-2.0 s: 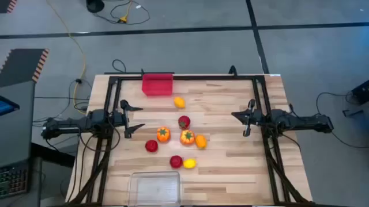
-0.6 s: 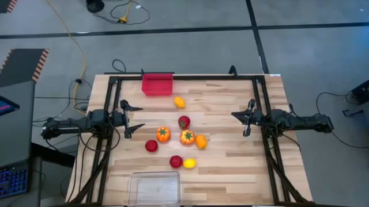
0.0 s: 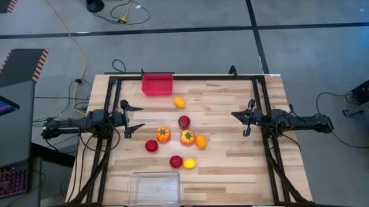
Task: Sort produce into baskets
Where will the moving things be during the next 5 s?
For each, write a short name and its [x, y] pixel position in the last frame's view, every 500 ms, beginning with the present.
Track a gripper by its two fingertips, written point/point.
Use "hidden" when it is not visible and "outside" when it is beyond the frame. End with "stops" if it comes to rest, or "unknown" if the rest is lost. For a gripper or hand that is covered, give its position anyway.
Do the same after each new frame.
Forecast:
robot's right gripper: [231, 114]/[232, 112] [231, 113]/[232, 112] [233, 114]/[234, 108] [235, 112]/[236, 103] [224, 102]/[228, 92] [198, 87]/[205, 78] [182, 88]/[189, 79] [174, 100]/[179, 92] [174, 105]/[179, 98] [176, 107]/[181, 100] [179, 107]/[183, 102]

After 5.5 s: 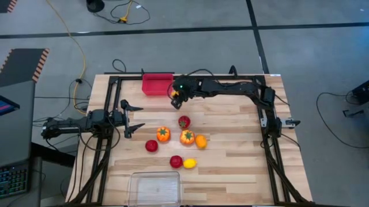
yellow-orange oval fruit: [176, 95] [167, 81] [163, 76] [161, 78] [161, 78] [164, 82] stops
robot's left gripper: [144, 110]/[145, 124] [144, 110]/[145, 124] [144, 110]/[145, 124] [144, 110]/[145, 124] [144, 110]/[145, 124] [144, 110]/[145, 124] [144, 110]/[145, 123] [146, 114]/[145, 127] [152, 129]/[151, 142] [153, 138]/[152, 151] [152, 140]/[152, 152]
robot's right gripper: [173, 96]/[177, 90] [164, 79]/[168, 74] [160, 74]/[165, 69] [158, 77]/[162, 72] [158, 76]/[163, 72] [158, 76]/[165, 70] [163, 73]/[169, 65] [175, 83]/[180, 74] [182, 114]/[184, 103] [195, 129]/[198, 118] [198, 133]/[202, 122]

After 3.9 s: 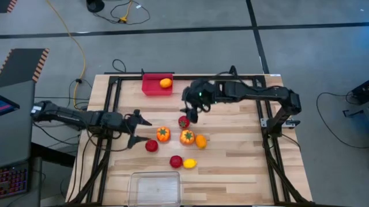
red tomato: [152, 146] [152, 146] [152, 146] [152, 146] [152, 157] [141, 178] [139, 186] [139, 187] [140, 195] stops
robot's left gripper: [152, 126]/[151, 139] [154, 137]/[152, 150] [152, 140]/[151, 152] [153, 141]/[153, 151] [155, 153]/[153, 163] [144, 176]/[140, 187] [141, 183]/[139, 195] stops
robot's right gripper: [180, 111]/[183, 100] [194, 128]/[197, 117] [198, 133]/[202, 122] [198, 133]/[201, 123] [198, 133]/[201, 123] [198, 133]/[201, 123] [198, 133]/[201, 123] [198, 133]/[201, 123] [198, 139]/[201, 129] [200, 137]/[207, 130] [198, 142]/[205, 134]

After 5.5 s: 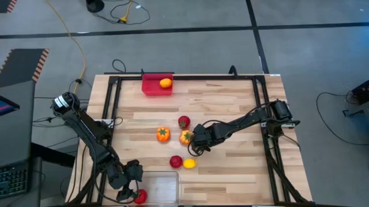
orange oval fruit: hidden hidden hidden [198, 136] hidden hidden [157, 75] [157, 81] [155, 87] [152, 88] [152, 88]
robot's left gripper: [142, 182]/[138, 197] [142, 182]/[138, 197] [142, 182]/[138, 197] [144, 185]/[140, 199] [149, 175]/[143, 190] [146, 141]/[142, 157] [145, 124]/[144, 140] [146, 123]/[144, 140] [146, 122]/[145, 139] [155, 122]/[156, 137] [159, 117]/[163, 130]
robot's right gripper: [199, 145]/[205, 137] [199, 145]/[206, 137] [200, 144]/[205, 138] [193, 138]/[198, 131] [177, 115]/[181, 108] [164, 83]/[170, 78] [154, 75]/[159, 72] [154, 72]/[160, 70] [154, 73]/[159, 70] [167, 79]/[172, 72] [186, 100]/[191, 89]

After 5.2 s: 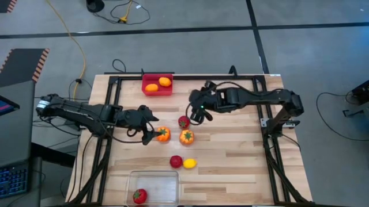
orange persimmon: [163, 134] [163, 134] [163, 134] [163, 134] [162, 134] [163, 135] [166, 136] [168, 137] [161, 161] [154, 181] [152, 184]
robot's left gripper: [159, 120]/[162, 133] [159, 123]/[161, 136] [162, 124]/[163, 138] [167, 127]/[167, 141] [163, 126]/[165, 139] [161, 128]/[162, 140] [162, 130]/[163, 140] [169, 130]/[170, 140] [169, 154]/[166, 166] [156, 173]/[153, 186] [154, 178]/[150, 191]
robot's right gripper: [191, 104]/[196, 94] [204, 114]/[210, 105] [205, 125]/[209, 115] [201, 136]/[205, 126] [198, 141]/[201, 131] stops

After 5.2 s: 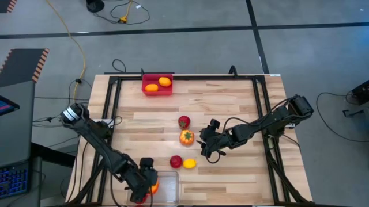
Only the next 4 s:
orange persimmon: [151, 185] [153, 184] [151, 189] [154, 190] [156, 190] [159, 190] stops
robot's left gripper: [154, 177]/[151, 192] [155, 174]/[153, 189] [154, 177]/[150, 192] [153, 177]/[150, 191] [154, 175]/[150, 193] [157, 170]/[153, 187] [158, 163]/[154, 180] [159, 161]/[156, 179] [160, 160]/[156, 178]
robot's right gripper: [196, 141]/[200, 131] [196, 141]/[200, 131] [195, 143]/[198, 133] [195, 143]/[198, 133] [195, 143]/[198, 133] [194, 156]/[195, 145] [196, 162]/[196, 151] [190, 168]/[190, 157] [189, 166]/[189, 155]

